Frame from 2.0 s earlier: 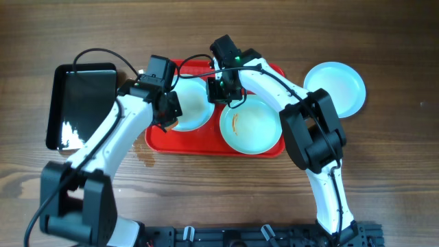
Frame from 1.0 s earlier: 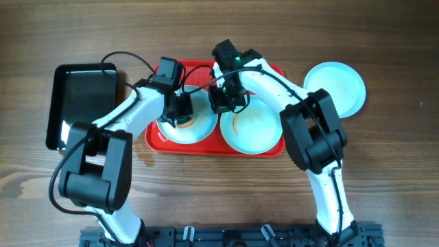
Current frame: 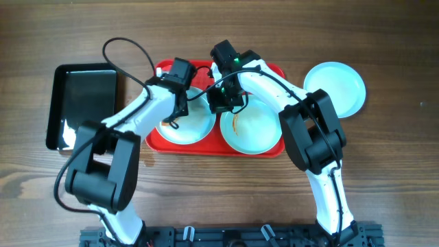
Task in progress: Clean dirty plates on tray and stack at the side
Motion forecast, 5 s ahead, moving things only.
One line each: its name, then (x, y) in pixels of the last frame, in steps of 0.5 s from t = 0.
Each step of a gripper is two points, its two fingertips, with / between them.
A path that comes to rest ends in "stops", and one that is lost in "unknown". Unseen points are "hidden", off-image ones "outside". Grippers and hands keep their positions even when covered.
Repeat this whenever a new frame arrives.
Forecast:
orange and green sponge: (171, 119) (171, 121) (171, 122) (179, 122) (189, 121) (179, 110) (166, 128) (176, 123) (185, 121) (183, 126) (178, 128)
robot's left gripper: (167, 108)/(167, 108) (186, 109)/(187, 109) (160, 117)/(160, 117) (169, 104)/(169, 104) (188, 111)/(188, 111) (172, 102)/(173, 102) (163, 123)/(163, 123) (172, 114)/(172, 114) (184, 113)/(184, 113) (176, 118)/(182, 116) (163, 121)/(178, 117)

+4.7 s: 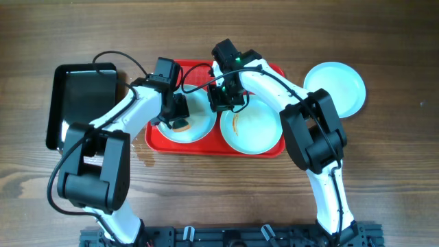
light blue plate: (186, 114) (186, 114) (186, 114) (186, 114) (186, 114) (186, 114) (186, 113) (184, 113) (182, 113) (199, 82) (215, 40)
orange and green sponge: (180, 126) (178, 128) (178, 128) (177, 127) (177, 127) (181, 127) (185, 126) (174, 120) (162, 114) (164, 123) (165, 124)
robot's left gripper: (163, 117)/(183, 112) (165, 122)/(179, 119) (174, 120)/(178, 120) (171, 118)/(179, 116) (169, 117)/(177, 115) (174, 113)/(174, 113) (183, 116)/(183, 116) (160, 116)/(160, 115) (152, 103)/(152, 103) (158, 111)/(158, 111) (161, 112)/(161, 112)
robot's right gripper: (213, 111)/(213, 111) (213, 111)/(213, 111) (213, 111)/(213, 111) (213, 111)/(213, 111) (213, 111)/(213, 111) (213, 110)/(213, 110) (213, 110)/(213, 110) (213, 110)/(213, 110) (211, 110)/(211, 110) (232, 69)/(232, 69) (254, 37)/(254, 37)

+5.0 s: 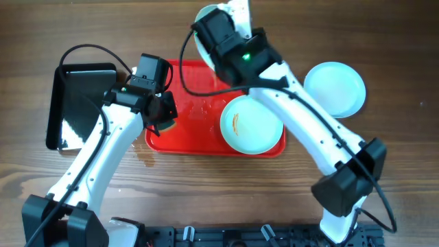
light blue plate: (215, 40) (223, 41) (230, 43) (243, 63) (338, 57) (336, 76) (334, 89) stops
light blue plate: (251, 124) (251, 124) (251, 124) (251, 124) (251, 124) (251, 124) (251, 124) (251, 124) (248, 124) (232, 115) (217, 112)
robot's right gripper: (254, 37)/(254, 37) (254, 33)/(254, 33) (255, 39)/(255, 38) (278, 57)/(278, 57) (369, 75)/(369, 75) (353, 83)/(369, 98) (291, 95)/(305, 101) (275, 119)/(285, 120) (276, 126)/(279, 127) (258, 115)/(260, 115) (243, 112)/(252, 114)

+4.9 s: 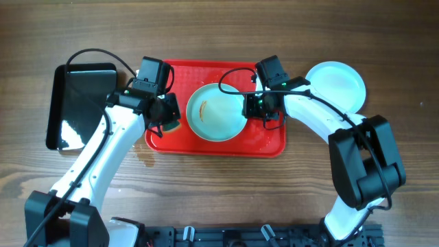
light blue plate: (217, 112) (219, 112) (207, 108) (204, 114) (203, 115) (186, 110) (181, 110) (181, 111) (181, 112) (187, 113) (193, 113)
orange and green sponge: (171, 125) (174, 122) (194, 107) (199, 112) (205, 112) (188, 118) (180, 117) (180, 118) (180, 119) (184, 119) (189, 121)
robot's left gripper: (167, 113)/(167, 113) (170, 110)/(170, 110) (192, 105)/(192, 105) (196, 109)/(196, 109) (205, 109)/(205, 109) (181, 108)/(181, 108) (172, 107)/(172, 107) (171, 109)/(172, 109) (173, 110)/(173, 110) (180, 111)/(180, 111) (183, 113)/(183, 113)
robot's right gripper: (243, 113)/(250, 114) (249, 108)/(250, 108) (237, 110)/(237, 110) (233, 110)/(233, 110) (232, 110)/(233, 110) (231, 110)/(232, 110) (222, 104)/(229, 104) (208, 103)/(217, 103) (202, 105)/(209, 105) (214, 107)/(214, 107) (221, 108)/(221, 108)

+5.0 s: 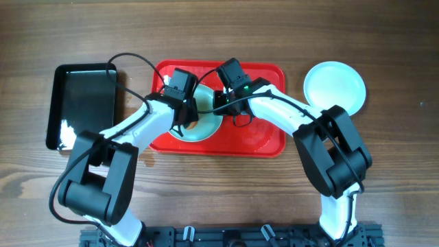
light blue plate: (193, 113) (194, 111) (195, 110) (195, 109) (195, 108) (195, 108) (195, 108) (194, 108) (212, 91) (235, 70) (258, 62)
orange and green sponge: (189, 121) (194, 118) (199, 114) (195, 115) (182, 110) (190, 100) (200, 102) (182, 116) (173, 119) (167, 120) (166, 121)
robot's left gripper: (183, 113)/(183, 113) (166, 104)/(166, 104) (193, 101)/(193, 101) (193, 104)/(193, 104) (166, 110)/(166, 110) (187, 85)/(187, 85) (201, 93)/(201, 93) (169, 107)/(169, 107) (146, 93)/(146, 93) (153, 111)/(153, 111) (159, 111)/(159, 111)
robot's right gripper: (221, 108)/(221, 108) (222, 108)/(222, 108) (222, 108)/(222, 108) (223, 107)/(223, 107) (223, 107)/(223, 107) (223, 107)/(223, 107) (223, 107)/(223, 107) (223, 107)/(223, 107) (223, 106)/(224, 106) (261, 62)/(262, 62) (287, 51)/(287, 51)

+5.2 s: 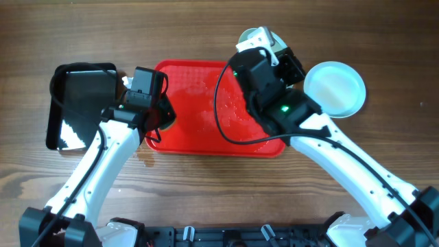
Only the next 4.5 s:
light blue plate: (268, 62) (274, 60) (275, 60) (261, 62) (264, 69) (299, 70) (327, 65) (332, 81) (334, 89) (334, 89)
robot's left gripper: (159, 111)/(159, 111) (161, 111)/(161, 111) (161, 110)/(161, 110) (161, 110)/(162, 110) (162, 109)/(163, 109) (163, 108)/(164, 108) (165, 108)/(165, 108) (165, 109)/(165, 108) (165, 108)/(165, 107) (125, 93)/(126, 93)
robot's right gripper: (290, 49)/(290, 49) (297, 46)/(297, 46) (295, 50)/(295, 50) (272, 78)/(272, 78) (292, 91)/(292, 91) (310, 70)/(310, 70) (389, 81)/(390, 82) (366, 94)/(366, 94) (333, 75)/(352, 97) (271, 87)/(293, 99)

